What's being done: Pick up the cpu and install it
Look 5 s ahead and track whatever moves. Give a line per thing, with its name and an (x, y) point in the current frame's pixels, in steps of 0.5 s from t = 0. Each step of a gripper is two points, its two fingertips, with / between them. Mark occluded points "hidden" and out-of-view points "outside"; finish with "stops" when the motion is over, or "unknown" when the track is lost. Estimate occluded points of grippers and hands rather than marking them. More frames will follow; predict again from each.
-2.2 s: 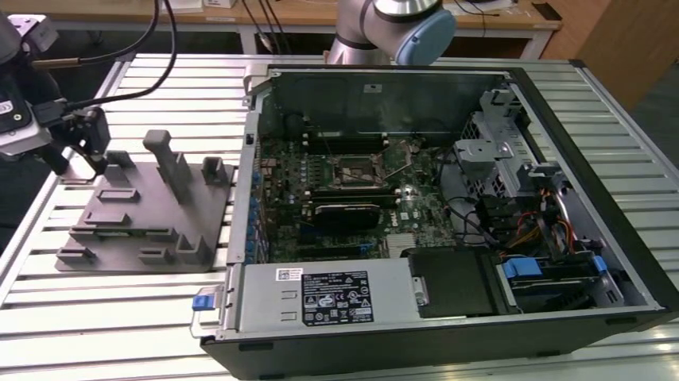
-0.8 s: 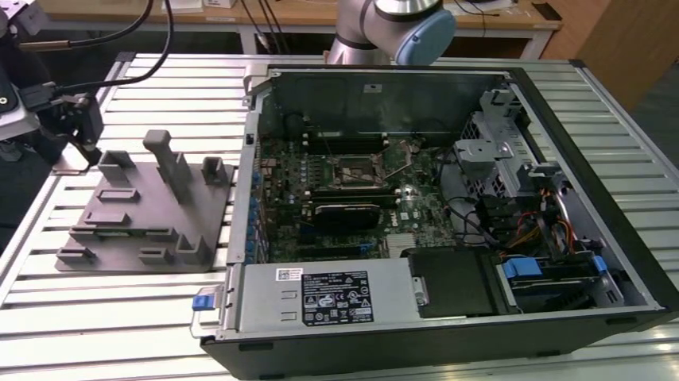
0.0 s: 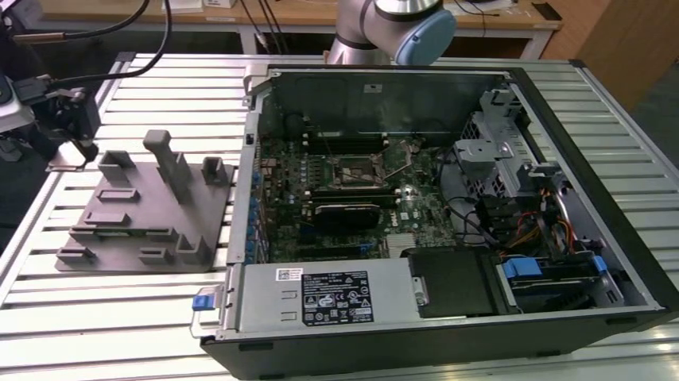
square silver CPU: (67, 157) (64, 153) (61, 150) (57, 145) (52, 139) (48, 134) (44, 129) (40, 124) (35, 117) (30, 112) (26, 106)
gripper: (96, 161)/(62, 161) (93, 158)/(59, 158) (91, 154)/(56, 154) (87, 149)/(52, 149) (83, 144)/(47, 144) (80, 139)/(44, 139) (77, 134)/(40, 134) (73, 129)/(35, 129) (69, 124)/(31, 124) (66, 119)/(27, 119) (62, 113)/(22, 113)

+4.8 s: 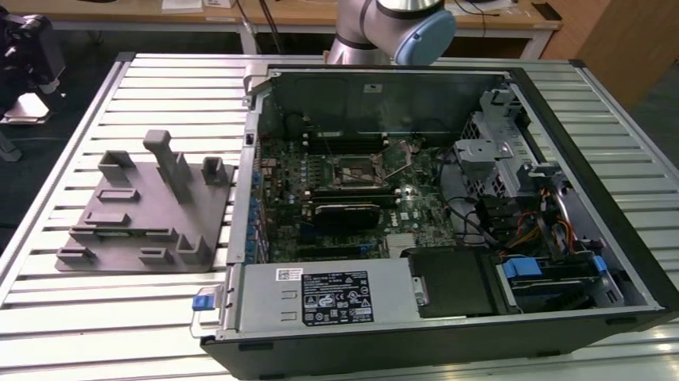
square silver CPU: (28, 108) (24, 103) (20, 98) (22, 97) (25, 96) (28, 96) (35, 95) (44, 95) (54, 95) (62, 95) (70, 95)
gripper: (63, 115)/(24, 115) (60, 110)/(20, 110) (56, 105)/(16, 105) (54, 102)/(13, 102) (56, 102)/(15, 102) (63, 102)/(22, 102) (72, 102)/(32, 102) (81, 102)/(41, 102) (90, 102)/(49, 102) (97, 102)/(57, 102) (104, 102)/(64, 102)

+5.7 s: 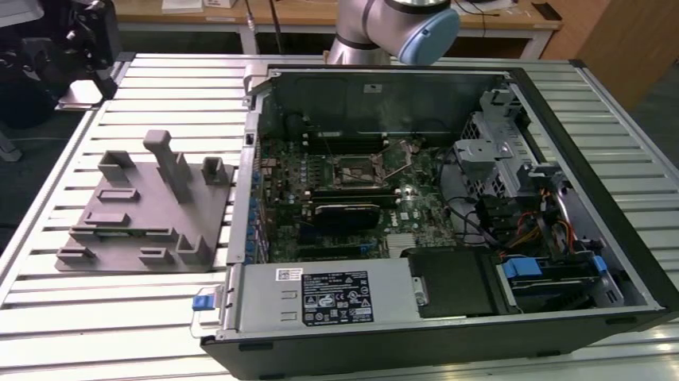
square silver CPU: (81, 95) (89, 95) (98, 95) (107, 94) (117, 94) (127, 94) (136, 94) (146, 94) (155, 94) (163, 94) (173, 94)
gripper: (115, 102)/(75, 102) (123, 102)/(84, 102) (132, 102)/(92, 102) (139, 102)/(100, 102) (149, 102)/(109, 102) (159, 102)/(120, 102) (167, 102)/(128, 102) (176, 102)/(137, 102) (184, 102)/(145, 102) (192, 102)/(154, 102) (202, 102)/(163, 102)

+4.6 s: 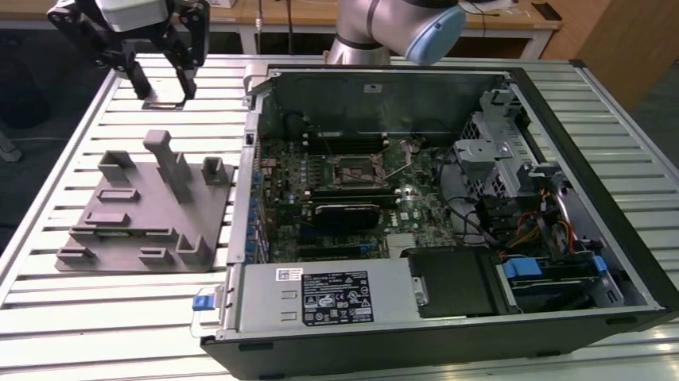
square silver CPU: (164, 94) (175, 94) (186, 94) (196, 94) (208, 94) (219, 94) (229, 94) (239, 94) (247, 94) (257, 94) (268, 93)
gripper: (194, 102)/(155, 102) (204, 102)/(165, 102) (215, 102)/(176, 102) (224, 102)/(186, 102) (234, 102)/(196, 102) (243, 102)/(205, 102) (253, 103)/(215, 102) (263, 103)/(225, 103) (272, 103)/(235, 103) (282, 103)/(244, 103) (291, 103)/(254, 103)

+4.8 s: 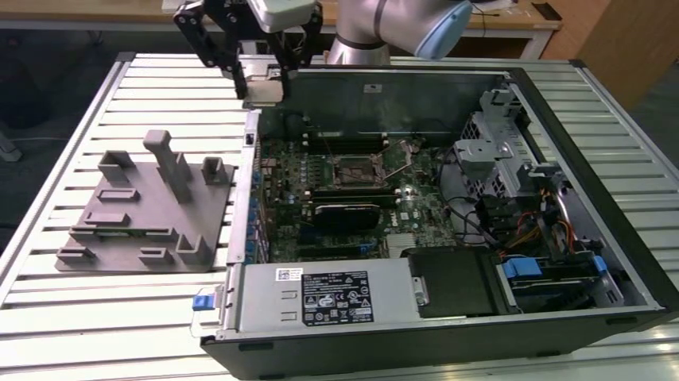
square silver CPU: (263, 93) (276, 93) (289, 93) (302, 93) (312, 93) (320, 95) (327, 99) (332, 106) (336, 111) (340, 116) (343, 121)
gripper: (287, 103)/(250, 103) (304, 103)/(267, 103) (313, 103)/(277, 103) (324, 103)/(287, 103) (333, 103)/(297, 103) (341, 104)/(305, 104) (346, 108)/(310, 108) (351, 114)/(315, 114) (355, 120)/(320, 120) (358, 124)/(324, 124) (361, 129)/(327, 129)

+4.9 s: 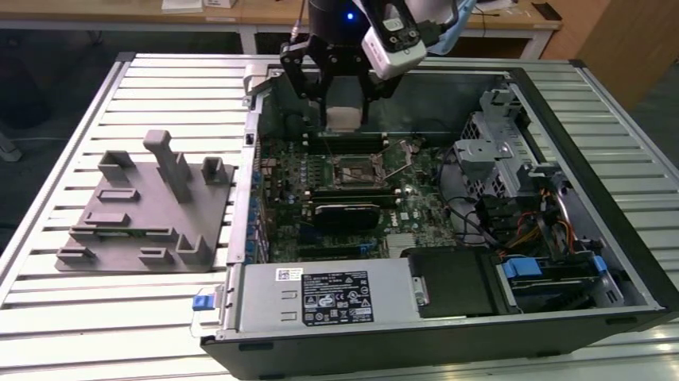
square silver CPU: (343, 120) (346, 125) (350, 130) (354, 136) (359, 140) (362, 144) (364, 147) stops
gripper: (360, 128)/(327, 128) (362, 133)/(329, 133) (365, 138)/(333, 138) (369, 143)/(337, 143) (373, 147)/(342, 147) (376, 151)/(345, 151) stops

